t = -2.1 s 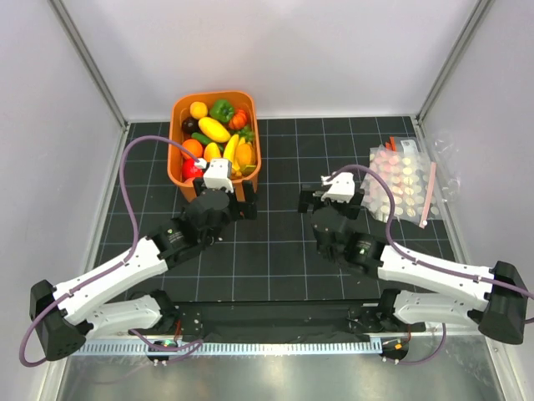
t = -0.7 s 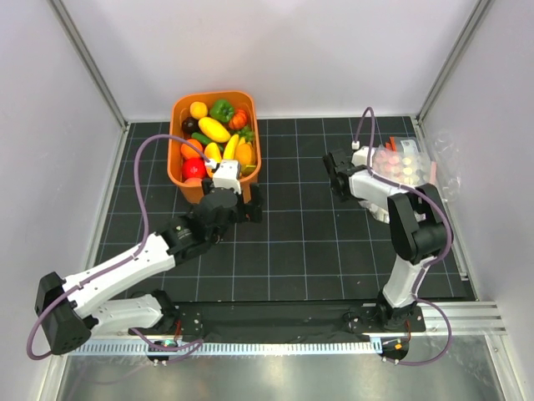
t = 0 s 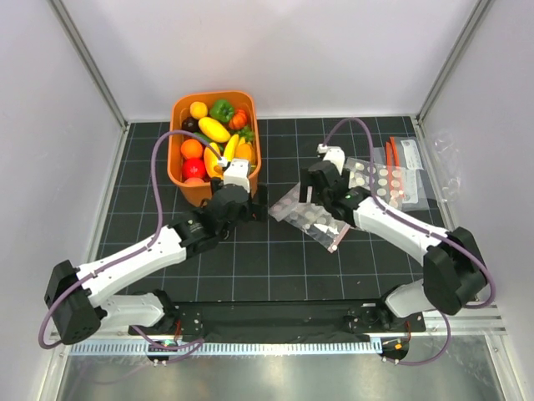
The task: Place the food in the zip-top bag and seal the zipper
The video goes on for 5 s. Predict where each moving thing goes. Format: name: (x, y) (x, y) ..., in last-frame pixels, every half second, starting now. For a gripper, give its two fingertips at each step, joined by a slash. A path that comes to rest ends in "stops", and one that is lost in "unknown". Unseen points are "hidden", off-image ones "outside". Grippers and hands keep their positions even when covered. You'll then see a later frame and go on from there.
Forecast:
robot's left gripper: (236, 196)/(267, 201) (243, 199)/(273, 205) (252, 203)/(281, 210) (258, 205)/(287, 214) (285, 211)/(310, 223) (278, 206)/(303, 213) (279, 210)/(304, 217) (276, 212)/(302, 219) stops
robot's right gripper: (307, 191)/(333, 192) (353, 207)/(365, 218) (353, 204)/(360, 214) (353, 206)/(353, 206) (353, 201)/(353, 201) (356, 195)/(363, 206) (351, 197)/(356, 206) stops

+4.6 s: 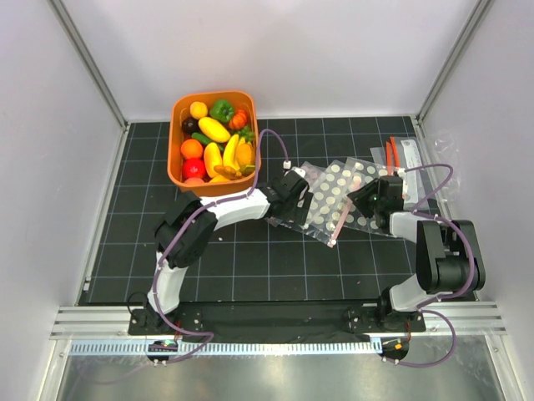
clear dotted zip-top bag with pink zipper: (315, 203) (314, 203) (311, 202) (305, 202) (300, 202) (296, 201) (303, 197) (302, 197) (298, 198) stops
robot's left gripper: (275, 212)/(301, 219) (274, 211)/(300, 219) (274, 211)/(300, 220) (274, 211)/(300, 219) (274, 210)/(300, 218) (275, 210)/(301, 219) (269, 201)/(297, 209) (277, 200)/(303, 211) (291, 201)/(315, 216) (293, 203)/(309, 214) (292, 203)/(310, 215)
robot's right gripper: (350, 195)/(355, 202) (350, 196)/(355, 203) (348, 195)/(351, 198) (342, 192)/(344, 194) (332, 194)/(335, 198) (326, 195)/(326, 195) (331, 181)/(331, 181) (328, 184)/(328, 184) (314, 188)/(314, 188) (307, 189)/(307, 189) (307, 189)/(307, 189)

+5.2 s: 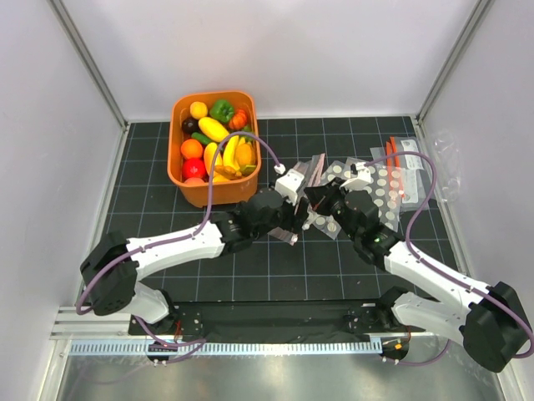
clear dotted zip-top bag with pink zipper: (295, 199) (295, 198) (295, 198) (294, 196) (292, 194) (289, 192) (300, 190) (301, 196) (282, 210) (274, 201) (314, 198)
robot's left gripper: (291, 203)/(308, 214) (289, 201)/(305, 211) (289, 202)/(305, 211) (295, 205)/(300, 207) (293, 205)/(293, 205) (290, 204)/(290, 204) (285, 201)/(285, 201) (270, 193)/(283, 196) (274, 196)/(274, 196) (259, 188)/(259, 188) (291, 194)/(291, 194)
robot's right gripper: (307, 189)/(307, 189) (307, 189)/(307, 189) (307, 189)/(307, 189) (307, 189)/(307, 189) (304, 186)/(318, 189) (310, 193)/(321, 195) (319, 194)/(319, 194) (311, 190)/(311, 190) (292, 202)/(294, 201) (301, 197)/(302, 197) (334, 169)/(335, 169)

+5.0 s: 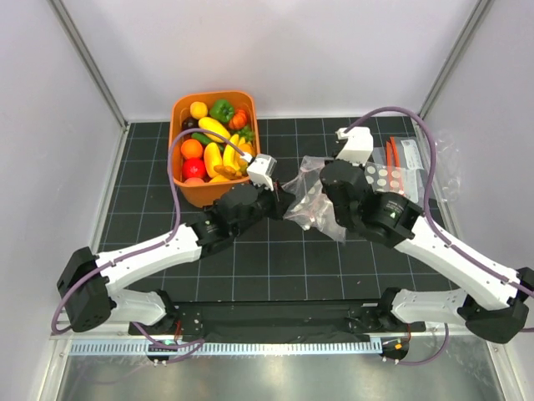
clear dotted zip-top bag with pink zipper: (318, 198) (310, 211) (311, 209) (312, 208) (320, 205) (317, 209) (318, 210) (318, 210) (315, 211) stops
robot's left gripper: (293, 194)/(294, 194) (277, 203)/(277, 203) (273, 199)/(274, 199) (269, 198)/(271, 198) (266, 195)/(284, 196) (267, 192)/(292, 196) (258, 188)/(284, 193) (212, 161)/(242, 154) (194, 149)/(217, 133) (205, 143)/(222, 127) (210, 138)/(220, 127)
robot's right gripper: (334, 167)/(334, 167) (311, 188)/(312, 188) (310, 191)/(322, 189) (323, 191)/(324, 191) (338, 185)/(339, 185) (330, 190)/(330, 190) (329, 191)/(329, 191) (328, 191)/(329, 191) (323, 193)/(324, 193) (321, 193)/(321, 193) (319, 196)/(319, 196)

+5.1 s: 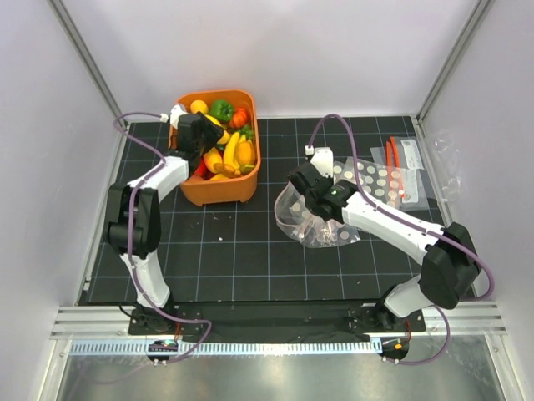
clear dotted zip-top bag with pink zipper: (314, 215) (314, 215) (316, 220) (319, 225) (322, 220) (326, 213) stops
yellow mango: (215, 130) (224, 137) (255, 168) (286, 200) (311, 213) (335, 226) stops
robot's left gripper: (211, 139)/(221, 129) (220, 146)/(231, 139) (266, 202)/(278, 208) (279, 205)/(292, 214) (278, 192)/(305, 207) (211, 134)/(242, 126) (210, 104)/(237, 94) (211, 105)/(236, 98) (208, 117)/(230, 111) (213, 122)/(226, 118) (206, 115)/(222, 109)
robot's right gripper: (319, 196)/(319, 196) (319, 196)/(320, 195) (312, 199)/(313, 199) (305, 200)/(306, 200) (318, 194)/(319, 194) (332, 190)/(333, 190) stops

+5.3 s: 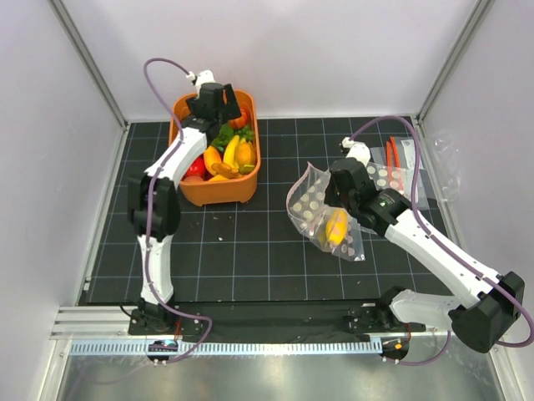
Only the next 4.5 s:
yellow mango: (336, 226) (337, 227) (337, 227) (337, 227) (338, 228) (340, 228) (346, 230) stops
green bell pepper: (221, 134) hidden (214, 120) (277, 193) (307, 200) (316, 204) (328, 217) (333, 223) stops
robot's left gripper: (209, 117)/(234, 109) (213, 139)/(233, 132) (215, 133)/(236, 126) (273, 199)/(294, 205) (299, 206)/(320, 215) (297, 197)/(323, 209) (265, 173)/(294, 181) (184, 113)/(213, 103) (193, 118)/(219, 110) (199, 129)/(216, 124)

